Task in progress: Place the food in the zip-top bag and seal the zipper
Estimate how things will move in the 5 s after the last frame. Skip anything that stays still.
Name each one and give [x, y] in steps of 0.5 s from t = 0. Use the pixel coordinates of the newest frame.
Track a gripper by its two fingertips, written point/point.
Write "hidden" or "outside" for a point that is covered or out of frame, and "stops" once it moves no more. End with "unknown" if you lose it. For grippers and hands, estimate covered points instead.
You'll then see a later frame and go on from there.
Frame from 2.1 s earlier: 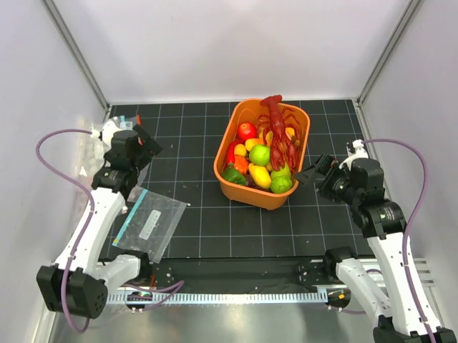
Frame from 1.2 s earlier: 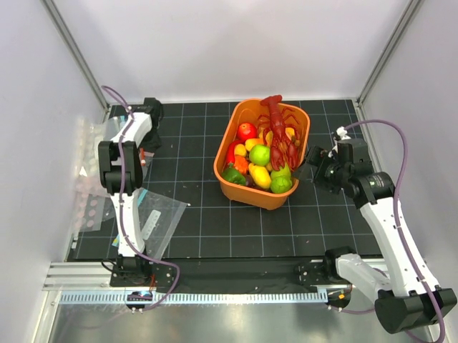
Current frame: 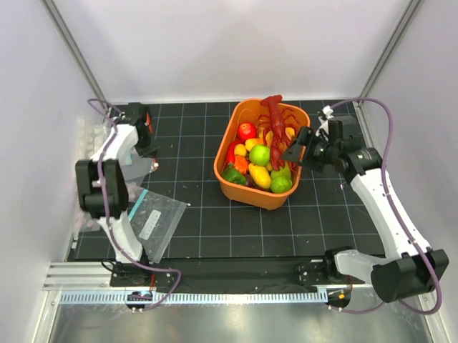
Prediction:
clear zip-top bag with orange zipper: [135, 152] [155, 159] [171, 168] [177, 171] [178, 172] [182, 177] [186, 178] [187, 174] [185, 168] [191, 161] [192, 155]
robot's left gripper: [153, 156]/[153, 156] [174, 168]/[174, 168] [188, 172]/[188, 172] [192, 174]/[192, 174] [193, 175]/[193, 175] [192, 176]/[195, 174] [190, 171]/[197, 167] [193, 170]/[197, 167] [189, 160]/[189, 160] [169, 157]/[169, 157] [181, 149]/[181, 149]
robot's right gripper: [281, 157]/[296, 163] [233, 149]/[245, 153] [204, 156]/[215, 158] [197, 159]/[206, 161] [195, 160]/[203, 162] [200, 165]/[200, 165] [199, 169]/[199, 169] [201, 168]/[201, 168] [207, 164]/[207, 164] [222, 151]/[222, 151] [225, 146]/[237, 146]

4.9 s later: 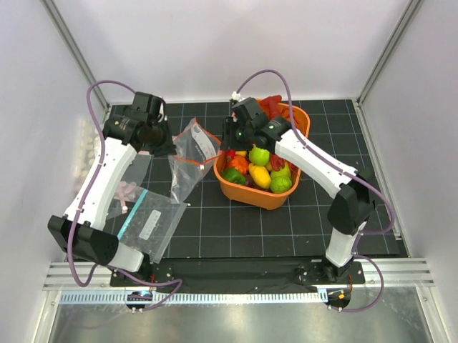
clear zip-top bag with orange zipper: [192, 157] [193, 149] [190, 146] [190, 149] [199, 161] [197, 161] [195, 162] [195, 161] [195, 160] [194, 157] [197, 155]
red toy lobster: [280, 133] [280, 133] [280, 133] [279, 133] [280, 136] [260, 150] [250, 158] [248, 156] [240, 136] [239, 152] [238, 161]
robot's left gripper: [175, 153]/[175, 153] [188, 143]/[188, 143] [179, 141]/[179, 141] [184, 144]/[184, 144] [203, 152]/[203, 152] [199, 154]/[199, 154] [201, 153]/[201, 153] [200, 155]/[200, 155] [200, 152]/[200, 152] [201, 151]/[201, 151] [204, 151]/[204, 151]
robot's right gripper: [222, 148]/[233, 148] [250, 134]/[272, 137] [267, 141]/[290, 143] [273, 141]/[292, 140] [269, 132]/[288, 130] [255, 151]/[269, 147] [248, 167]/[267, 163] [246, 169]/[254, 168] [242, 141]/[246, 141] [243, 157]/[248, 158] [245, 166]/[248, 168]

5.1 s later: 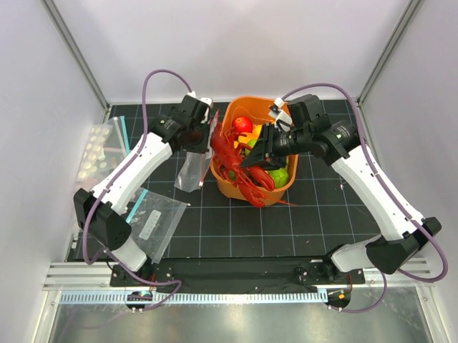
clear zip-top bag with orange zipper: [198, 154] [202, 152] [195, 161] [197, 159] [198, 159] [202, 159] [211, 158] [208, 162] [208, 172] [208, 170] [204, 165]
red toy lobster: [238, 163] [226, 162] [221, 161] [218, 165] [217, 164] [215, 161] [216, 160] [212, 165] [211, 173] [208, 175] [204, 171]
robot's left gripper: [204, 149]/[204, 149] [204, 149]/[204, 149] [204, 154]/[204, 154] [206, 155]/[206, 155] [209, 159]/[210, 159] [212, 162]/[212, 162] [223, 157]/[223, 157] [228, 153]/[228, 153] [218, 153]/[218, 153] [208, 162]/[208, 162] [200, 159]/[200, 159]
robot's right gripper: [242, 166]/[246, 168] [229, 162]/[232, 165] [221, 159]/[224, 163] [216, 168]/[220, 171] [213, 159]/[216, 162] [211, 150]/[214, 153] [213, 152]/[216, 155] [206, 156]/[209, 158] [204, 155]/[218, 163] [214, 152]/[229, 158] [242, 135]/[260, 141]

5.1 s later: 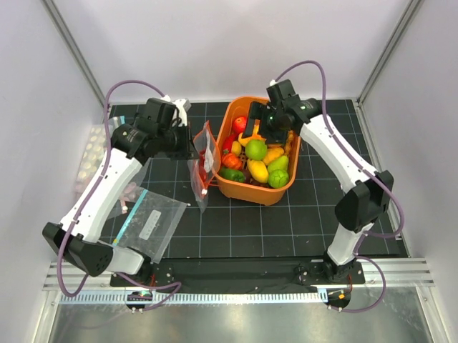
green apple: [256, 150] [256, 149] [251, 141] [220, 115] [211, 132] [212, 143] [217, 147] [215, 146] [212, 146] [213, 146] [213, 143]
robot's left gripper: [198, 156]/[198, 156] [191, 154]/[191, 154] [196, 154]/[196, 154] [199, 150]/[199, 150] [199, 145]/[199, 145] [206, 142]/[206, 142] [208, 147]/[208, 147] stops
robot's right gripper: [243, 137]/[265, 143] [246, 152]/[268, 155] [242, 140]/[261, 143] [209, 119]/[225, 120] [201, 147]/[216, 148] [199, 146]/[217, 146] [205, 149]/[227, 149] [209, 149]/[225, 149] [204, 152]/[220, 152] [205, 150]/[225, 150] [215, 150]/[222, 150]

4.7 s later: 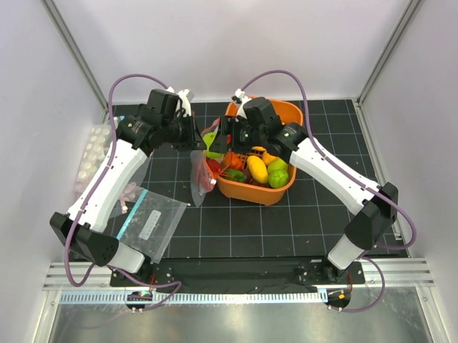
clear zip-top bag with orange zipper: [208, 163] [205, 166] [205, 167] [205, 163] [198, 160] [190, 159] [181, 162] [180, 166] [185, 166] stops
red toy lobster: [208, 173] [207, 172] [208, 172] [206, 172] [198, 169] [190, 167] [182, 170] [181, 174] [186, 174] stops
green apple: [214, 145] [213, 141] [209, 139] [206, 142] [199, 142] [188, 146] [176, 150] [178, 152] [187, 153] stops
robot's left gripper: [206, 147]/[206, 147] [209, 146]/[209, 146] [207, 148]/[207, 148] [206, 148]/[206, 148] [202, 147]/[202, 147] [166, 152]/[166, 152] [165, 145]/[165, 145] [173, 149]/[174, 149] [178, 149]/[178, 149] stops
robot's right gripper: [210, 149]/[225, 149] [211, 149]/[214, 149] [206, 149]/[218, 148] [222, 140]/[235, 140] [220, 152]/[221, 152] [216, 149]/[216, 149] [206, 150]/[220, 148] [236, 138]/[249, 141] [230, 145]/[241, 150] [223, 144]/[233, 150] [223, 142]/[229, 146]

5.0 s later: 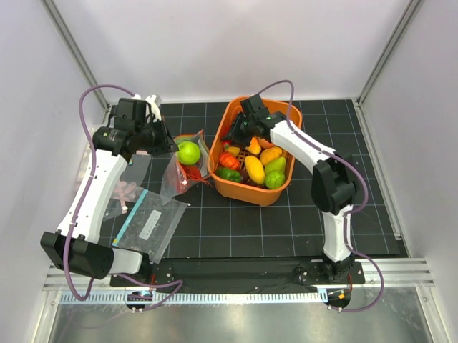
clear zip-top bag with orange zipper: [185, 166] [187, 164] [188, 159] [189, 155] [193, 160] [190, 170] [197, 168] [200, 165] [199, 169] [198, 173] [194, 174]
red toy lobster: [187, 174] [188, 172] [190, 167] [189, 165] [193, 171] [191, 175] [199, 176] [201, 175] [201, 178] [200, 183] [196, 184]
green apple: [188, 153] [190, 151] [192, 146] [194, 141] [200, 147] [202, 149] [206, 148] [202, 150] [198, 153] [194, 157] [188, 161]
red chili pepper: [228, 137] [213, 124] [206, 140] [203, 160] [205, 165] [200, 167] [198, 171] [198, 175] [194, 179] [190, 184] [184, 186]
robot's left gripper: [178, 148]/[178, 148] [179, 145]/[179, 145] [181, 140]/[181, 140] [186, 135]/[186, 135] [188, 142]/[189, 142] [197, 146]/[197, 146] [197, 147]/[197, 147] [195, 148]/[195, 148] [196, 148]/[196, 148] [195, 159]/[198, 158] [188, 169]/[200, 166]
robot's right gripper: [223, 141]/[228, 144] [213, 129]/[217, 131] [213, 150]/[215, 152] [212, 170]/[214, 172] [211, 171]/[213, 173] [198, 169]/[202, 172] [196, 169]/[208, 175] [225, 153]/[238, 155] [225, 161]/[237, 163] [218, 169]/[218, 169] [211, 166]/[211, 166]

